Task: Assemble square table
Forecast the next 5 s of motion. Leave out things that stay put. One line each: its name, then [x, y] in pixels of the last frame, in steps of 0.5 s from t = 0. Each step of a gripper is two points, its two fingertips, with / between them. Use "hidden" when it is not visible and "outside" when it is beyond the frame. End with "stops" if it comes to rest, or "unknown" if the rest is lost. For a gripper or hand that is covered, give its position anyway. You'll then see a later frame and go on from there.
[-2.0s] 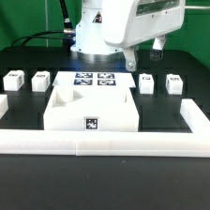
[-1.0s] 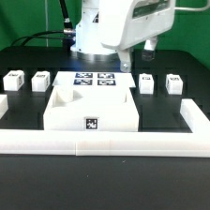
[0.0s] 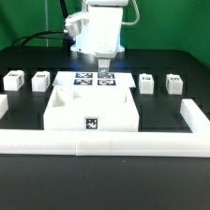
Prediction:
white square tabletop: [92, 108] [92, 108] [92, 108] [89, 109] [89, 109] [93, 110] [122, 116] [141, 118] [149, 119] stops
gripper: [103, 75]/[101, 66] [91, 89]/[92, 79] [91, 102]/[93, 90] [92, 96]/[92, 95] [92, 96]/[92, 95] [92, 96]/[92, 95] [118, 102]/[117, 101] [142, 105]/[142, 104] [140, 106]/[139, 105] [140, 108]/[138, 104] [141, 112]/[137, 100]

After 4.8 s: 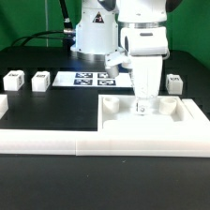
gripper: [141, 111]/[137, 101] [141, 112]/[137, 100] [149, 88]/[149, 80] [167, 77]/[181, 71] [166, 77]/[191, 73] [165, 85]/[195, 82] [166, 78]/[196, 78] [163, 76]/[193, 78] [165, 81]/[194, 83] [165, 83]/[193, 85] [168, 84]/[191, 85]

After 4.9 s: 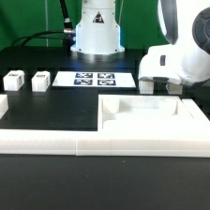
white table leg with tags: [174, 84] [176, 84] [178, 82] [178, 70] [179, 59] [180, 47] [185, 42] [195, 60] [189, 67] [180, 76] [185, 84]
gripper: [166, 84]/[193, 85] [173, 84]/[186, 85] [173, 84]/[186, 85] [168, 59]/[182, 59] [171, 59]/[185, 58] [172, 24]/[189, 23] [175, 29]/[192, 28] [185, 48]/[204, 46] [173, 59]/[191, 57] [170, 66]/[189, 65] [176, 73]/[194, 72]

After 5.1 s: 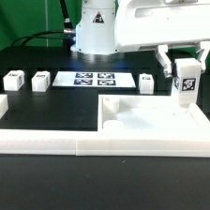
white table leg with tags: [186, 85] [188, 94] [190, 102] [190, 105] [192, 105] stops
gripper: [176, 75]/[194, 74] [177, 86]/[195, 85] [179, 96]/[197, 94] [180, 96]/[198, 95] [169, 97]/[207, 94] [168, 97]/[208, 94] [169, 97]/[208, 94] [175, 98]/outside [173, 97]/outside [167, 95]/[208, 92] [167, 104]/[208, 102]

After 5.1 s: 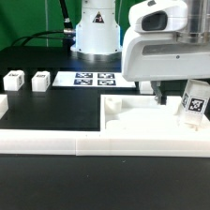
white table leg with tags: [194, 105] [188, 105] [189, 105] [190, 106] [192, 106] [193, 106] [192, 106] [190, 106] [190, 106] [192, 106] [194, 105]
gripper: [166, 104]/[208, 102] [178, 102]/[197, 104] [181, 102]/[198, 106] [184, 103]/[195, 109] [188, 102]/[199, 111] [181, 99]/outside [169, 101]/outside [171, 100]/[195, 100] [183, 100]/[184, 100] [195, 89]/[195, 89] [169, 86]/[208, 86]

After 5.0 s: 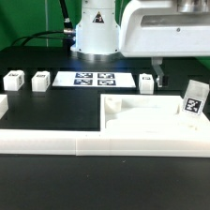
gripper: [169, 86]/[208, 86] [169, 95]/outside [170, 96]/outside [169, 98]/outside [180, 98]/[199, 100] [180, 98]/[196, 103] [183, 98]/[189, 105] [180, 96]/[198, 107] [175, 97]/outside [171, 102]/outside [181, 102]/[201, 104]

